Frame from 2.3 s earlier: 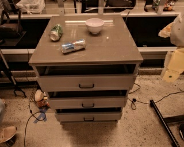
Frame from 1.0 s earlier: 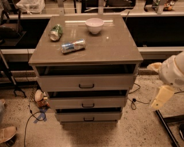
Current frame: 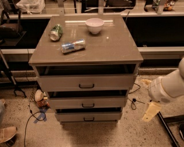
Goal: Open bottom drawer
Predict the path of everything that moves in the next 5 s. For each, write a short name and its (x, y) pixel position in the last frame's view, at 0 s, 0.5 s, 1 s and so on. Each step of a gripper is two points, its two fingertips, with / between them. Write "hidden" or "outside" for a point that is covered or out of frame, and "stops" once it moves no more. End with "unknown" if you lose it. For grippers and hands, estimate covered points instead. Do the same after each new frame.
robot gripper with yellow fingers: (141, 81)/(145, 120) (135, 92)/(138, 128) (131, 102)/(133, 132) (130, 105)/(132, 135) (126, 108)/(127, 136) (120, 111)/(120, 137) (117, 112)/(118, 137) (115, 112)/(117, 137) (112, 112)/(115, 136) (109, 111)/(113, 135) (109, 110)/(112, 134)

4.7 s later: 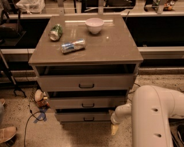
gray drawer with black handle: (89, 114) (89, 114) (89, 114) (88, 115) (88, 117) (88, 119) stops
robot gripper with yellow fingers: (109, 111)/(113, 135) (108, 110)/(111, 133) (109, 111)/(111, 133) (110, 113)/(111, 129) (111, 118)/(112, 122) (112, 121)/(112, 124) (112, 121)/(112, 125) (111, 119)/(112, 129) (111, 117)/(113, 133) (110, 116)/(112, 136) (110, 117)/(112, 137)

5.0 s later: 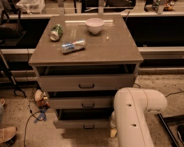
gray drawer with black handle: (88, 118) (88, 120) (88, 123) (88, 124) (88, 124) (88, 123) (88, 123) (88, 124) (88, 125) (88, 126) (88, 126)
robot gripper with yellow fingers: (110, 117)/(112, 137) (110, 123)/(111, 133) (111, 128)/(112, 133) (111, 131)/(112, 136) (111, 131)/(112, 136) (110, 124)/(112, 138) (111, 119)/(114, 144) (111, 125)/(113, 143) (111, 129)/(113, 142) (112, 133)/(113, 141) (112, 135)/(113, 141)

